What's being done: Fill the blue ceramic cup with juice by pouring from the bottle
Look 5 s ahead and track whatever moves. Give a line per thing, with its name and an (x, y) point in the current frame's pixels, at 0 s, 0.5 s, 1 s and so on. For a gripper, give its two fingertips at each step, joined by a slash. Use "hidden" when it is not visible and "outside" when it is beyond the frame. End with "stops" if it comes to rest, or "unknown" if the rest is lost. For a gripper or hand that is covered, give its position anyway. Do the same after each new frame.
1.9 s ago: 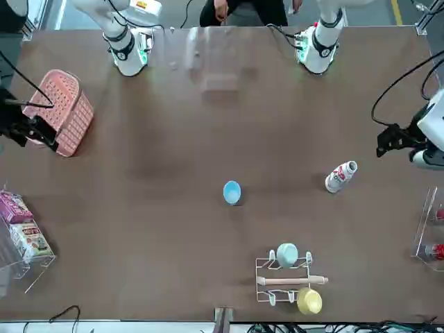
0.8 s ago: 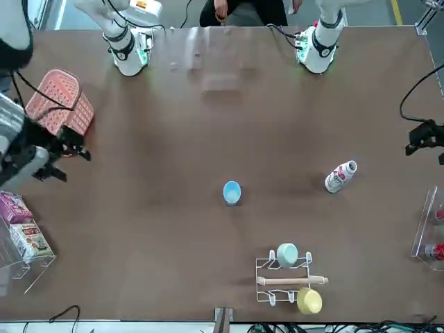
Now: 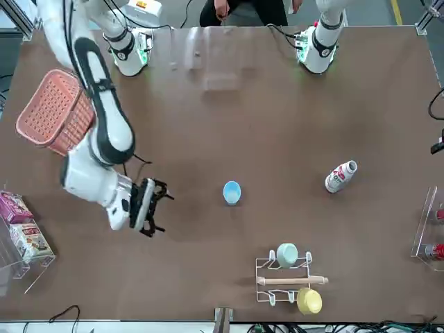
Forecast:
white juice bottle with pink label: (340, 177) (340, 177) (340, 177) (340, 177) (340, 177) (340, 177) (340, 177) (340, 177) (340, 175) (340, 178) (331, 184)
left gripper: (174, 199)/(165, 231) (194, 195)/(188, 224) (207, 188)/(202, 215) (216, 183)/(211, 210) (219, 185)/(216, 211) (223, 185)/(220, 212) (226, 185)/(222, 212) (229, 183)/(225, 209) (233, 184)/(229, 206) stops
right gripper: (432, 153)/(443, 179) (424, 154)/(437, 185) (404, 159)/(413, 190) (385, 162)/(391, 192) (369, 165)/(373, 194) (351, 166)/(353, 193) (343, 164)/(345, 190) (340, 165)/(342, 190) (336, 167)/(337, 187) (334, 169)/(335, 186) (325, 174)/(327, 191)

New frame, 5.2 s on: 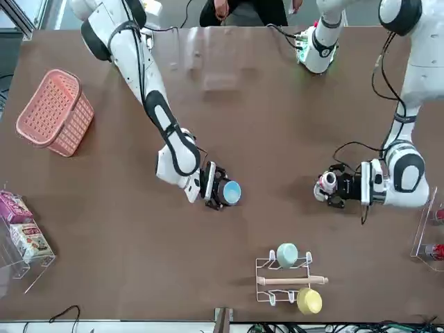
white juice bottle with pink label: (325, 187) (307, 195) (289, 204) (272, 202) (266, 194) (267, 193) (262, 190) (262, 190) (264, 192) (262, 190) (262, 189)
right gripper: (318, 177)/(321, 194) (303, 185)/(305, 203) (285, 195)/(288, 214) (269, 193)/(272, 211) (263, 185)/(266, 203) (263, 184)/(266, 203) (259, 181)/(262, 200) stops

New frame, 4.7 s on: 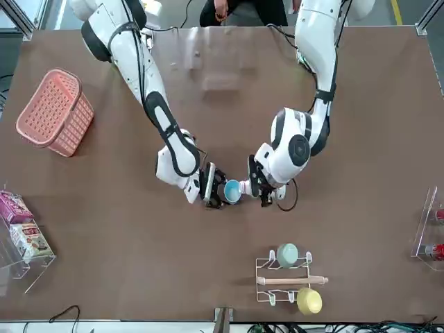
white juice bottle with pink label: (262, 189) (262, 189) (261, 189) (261, 189) (259, 189) (258, 190) (258, 190) (255, 189) (253, 190) (253, 194) (258, 199)
right gripper: (257, 180)/(260, 199) (257, 180)/(260, 199) (256, 180)/(259, 199) (256, 180)/(259, 199) (255, 180)/(257, 199) (254, 181)/(256, 200) (253, 181)/(255, 200) (251, 180)/(254, 199) (249, 181)/(252, 199) (250, 185)/(253, 204) (256, 189)/(259, 208)

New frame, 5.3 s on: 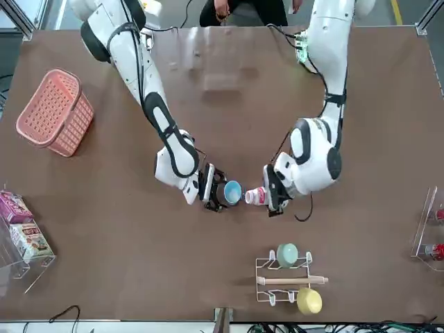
white juice bottle with pink label: (263, 198) (291, 192) (314, 184) (331, 175) (347, 166) (353, 164) (353, 166) (352, 169) stops
left gripper: (232, 183)/(228, 208) (230, 184)/(226, 210) (228, 184)/(224, 211) (226, 183)/(221, 210) (224, 183)/(219, 209) (218, 183)/(213, 210) (209, 188)/(202, 216) (197, 196)/(187, 224) (180, 211)/(164, 233) (160, 221)/(138, 234) (140, 212)/(116, 220)
right gripper: (261, 188)/(264, 207) (288, 182)/(291, 202) (310, 175)/(313, 194) (326, 166)/(328, 183) (341, 157)/(343, 172) (346, 156)/(348, 171) (346, 158)/(348, 173) (345, 161)/(347, 176) (345, 162)/(347, 177) (344, 160)/(346, 180) (345, 157)/(347, 182)

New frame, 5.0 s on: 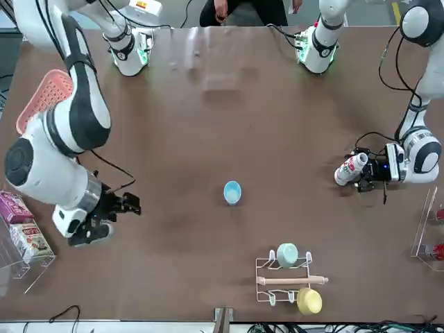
left gripper: (140, 212)/(116, 220) (104, 199)/(93, 205) (62, 170)/(60, 177) (51, 149)/(48, 156) (59, 140)/(56, 147) (60, 130)/(57, 138) stops
right gripper: (345, 157)/(347, 182) (349, 155)/(351, 182) (356, 153)/(356, 181) (365, 151)/(366, 179) (374, 149)/(376, 178) (383, 146)/(382, 178) (378, 146)/(382, 180) (365, 152)/(379, 184) (364, 154)/(375, 176) (366, 155)/(369, 165) (371, 155)/(373, 162)

